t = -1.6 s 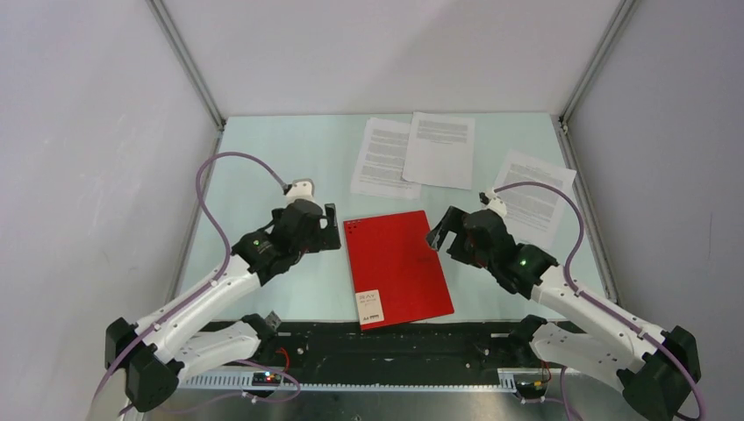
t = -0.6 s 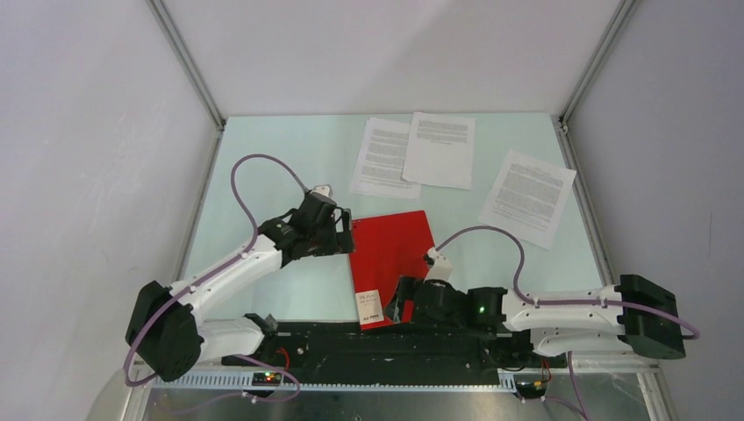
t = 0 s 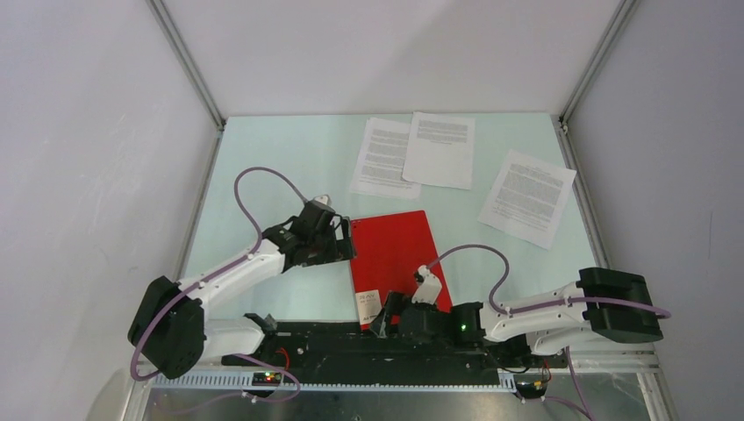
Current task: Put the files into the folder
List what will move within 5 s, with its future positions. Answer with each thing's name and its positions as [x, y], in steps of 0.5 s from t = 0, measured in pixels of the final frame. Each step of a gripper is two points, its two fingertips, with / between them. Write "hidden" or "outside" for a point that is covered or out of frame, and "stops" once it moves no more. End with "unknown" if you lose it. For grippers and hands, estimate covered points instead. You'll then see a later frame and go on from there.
red folder with black interior: [398, 269] [398, 266] [399, 264] [395, 255] [396, 252] [398, 248] [398, 242] [398, 245] [402, 242] [408, 243] [399, 246]
robot's left gripper: [325, 259]/[355, 253] [326, 259]/[355, 253] [331, 262]/[360, 256] [338, 263]/[364, 257] [351, 266]/[366, 262] [361, 274]/[374, 271] [351, 268]/[367, 264] [341, 225]/[366, 216] [337, 196]/[367, 186] [324, 195]/[354, 185] [302, 200]/[332, 188]
robot's right gripper: [371, 325]/[400, 330] [392, 311]/[414, 320] [406, 299]/[421, 311] [406, 282]/[419, 297] [395, 279]/[403, 294] [396, 275]/[401, 287] [399, 282]/[399, 282] [397, 292]/[397, 292] [390, 287]/[390, 287] [386, 287]/[386, 287] [358, 309]/[380, 294]

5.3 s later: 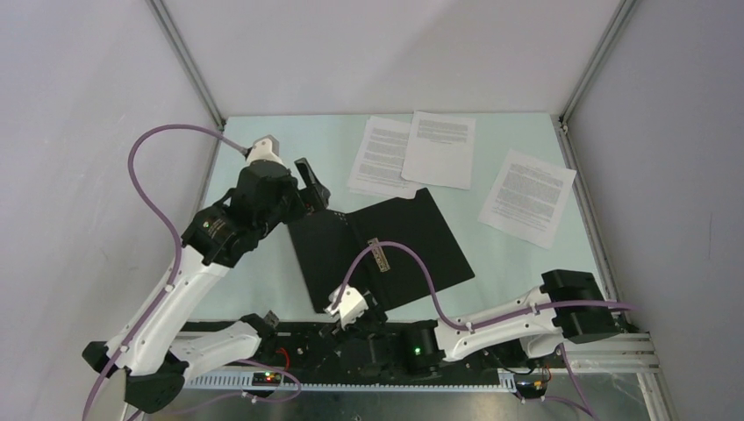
red folder with black interior: [378, 251] [366, 263] [366, 263] [366, 263] [366, 263] [365, 264] [364, 264] stops
robot's left gripper: [295, 202]/[327, 190] [299, 228]/[329, 217] [349, 230]/[366, 225] [371, 239]/[382, 237] [365, 243]/[377, 240] [359, 239]/[372, 235] [366, 246]/[370, 245] [373, 248]/[373, 248] [373, 251]/[379, 253] [336, 252]/[353, 248] [316, 276]/[331, 267]
robot's right gripper: [332, 326]/[355, 304] [330, 318]/[354, 298] [424, 251]/[451, 254] [437, 253]/[464, 256] [433, 256]/[459, 259] [433, 259]/[458, 262] [433, 259]/[458, 263] [432, 260]/[457, 263] [434, 260]/[459, 264] [405, 273]/[426, 274] [373, 268]/[384, 268]

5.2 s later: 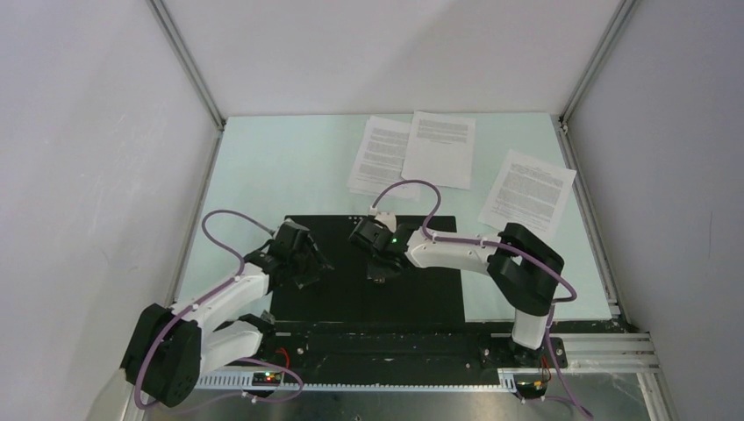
robot's left gripper: [318, 277]/[331, 267] [319, 277]/[331, 266] [319, 276]/[332, 266] [320, 276]/[331, 265] [319, 276]/[330, 265] [320, 276]/[330, 264] [321, 275]/[331, 263] [321, 275]/[331, 263] [321, 275]/[332, 261] [320, 276]/[338, 261] [322, 262]/[342, 249]
robot's right gripper: [373, 275]/[378, 274] [378, 278]/[381, 278] [375, 275]/[378, 275] [378, 275]/[379, 275] [379, 275]/[379, 275] [381, 276]/[381, 276] [381, 274]/[384, 273] [379, 271]/[384, 271] [380, 266]/[384, 266] [387, 252]/[392, 252] [393, 248]/[399, 247]

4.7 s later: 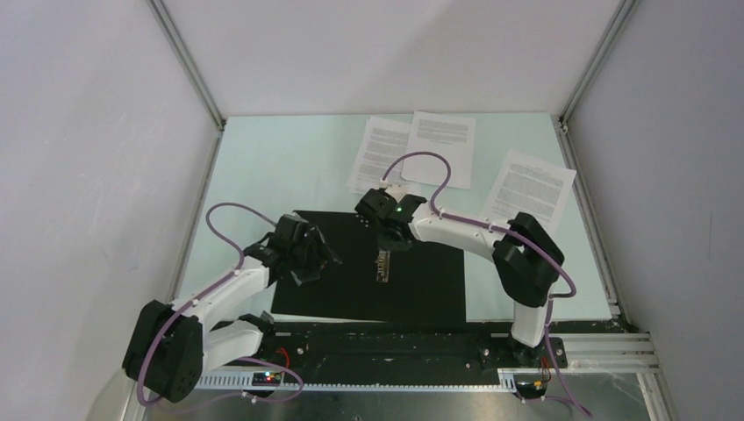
robot's left gripper: [319, 274]/[339, 261] [323, 253]/[344, 240] [321, 253]/[342, 240] [319, 250]/[341, 238] [319, 251]/[340, 238] [318, 250]/[340, 238] [318, 250]/[340, 238] [319, 252]/[342, 241] [324, 236]/[349, 224] [346, 184]/[371, 174] [386, 161]/[405, 152]
robot's right gripper: [389, 246]/[395, 246] [393, 277]/[398, 276] [372, 267]/[375, 267] [378, 243]/[381, 243] [383, 271]/[385, 272] [369, 268]/[370, 269] [373, 241]/[374, 241] [374, 236]/[376, 236] [383, 222]/[390, 225] [432, 183]/[452, 196] [450, 179]/[465, 194]

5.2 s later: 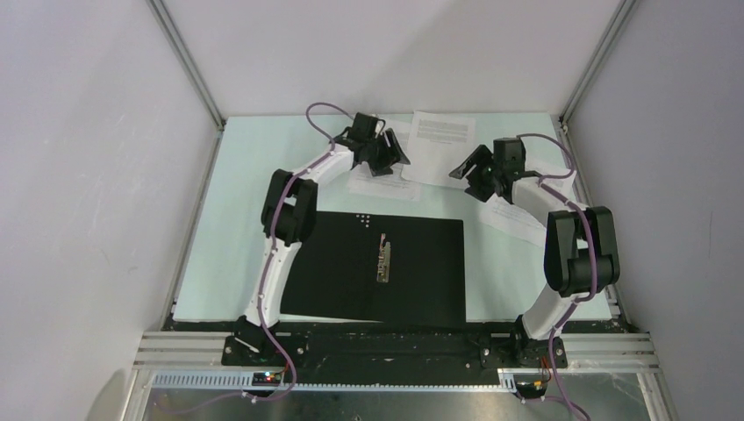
white sheet with short text: [439, 150] [439, 150] [439, 150] [425, 150] [396, 152] [388, 158] [387, 158] [387, 158] [387, 158] [389, 160] [394, 164]
robot's left gripper: [395, 172]/[410, 163] [404, 177]/[417, 167] [409, 177]/[414, 173] [399, 170]/[399, 170] [363, 173]/[363, 173] [348, 185]/[353, 182] [332, 177]/[349, 169] [340, 171]/[356, 164] [354, 175]/[366, 169] [358, 177]/[364, 174] [372, 177]/[373, 177]
robot's right gripper: [452, 174]/[466, 189] [452, 176]/[465, 190] [449, 173]/[461, 187] [449, 174]/[461, 188] [440, 177]/[453, 190] [423, 180]/[437, 193] [419, 176]/[433, 189] [410, 172]/[427, 185] [400, 169]/[415, 182] [399, 170]/[414, 184] [415, 172]/[429, 187]

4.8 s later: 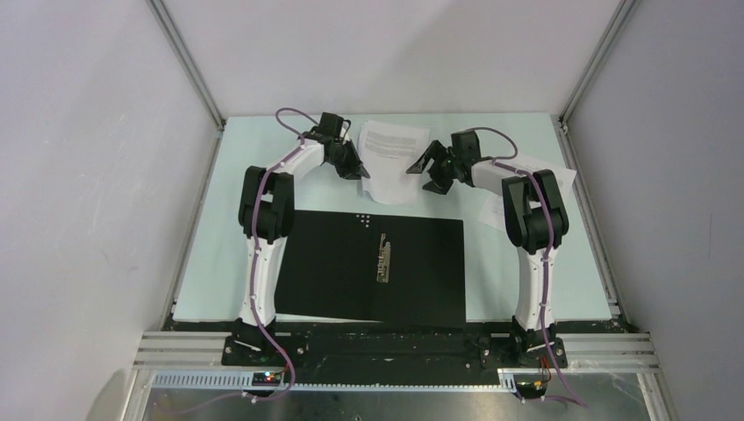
white sheet with short text: [392, 163] [398, 165] [399, 164] [400, 162] [399, 167] [400, 171] [401, 189] [422, 250] [434, 269] [430, 266] [443, 235]
white sheet with full-page text: [392, 163] [398, 165] [399, 164] [400, 162] [399, 167] [400, 171] [402, 189] [422, 249] [435, 268] [431, 265] [443, 235]
robot's left gripper: [368, 177]/[369, 177] [377, 175]/[377, 175] [377, 171]/[377, 170] [377, 168]/[377, 167] [376, 174]/[377, 173] [376, 181]/[376, 180] [366, 199]/[375, 190] [346, 225]/[366, 216] [361, 246]/[376, 242] [362, 256]/[378, 251] [391, 242]/[412, 232]
robot's right gripper: [409, 172]/[424, 186] [415, 175]/[428, 190] [414, 175]/[427, 191] [412, 175]/[424, 192] [407, 173]/[415, 191] [408, 176]/[412, 189] [412, 190]/[412, 190] [438, 237]/[438, 237] [461, 276]/[461, 276] [456, 274]/[456, 274] [453, 229]/[453, 229]

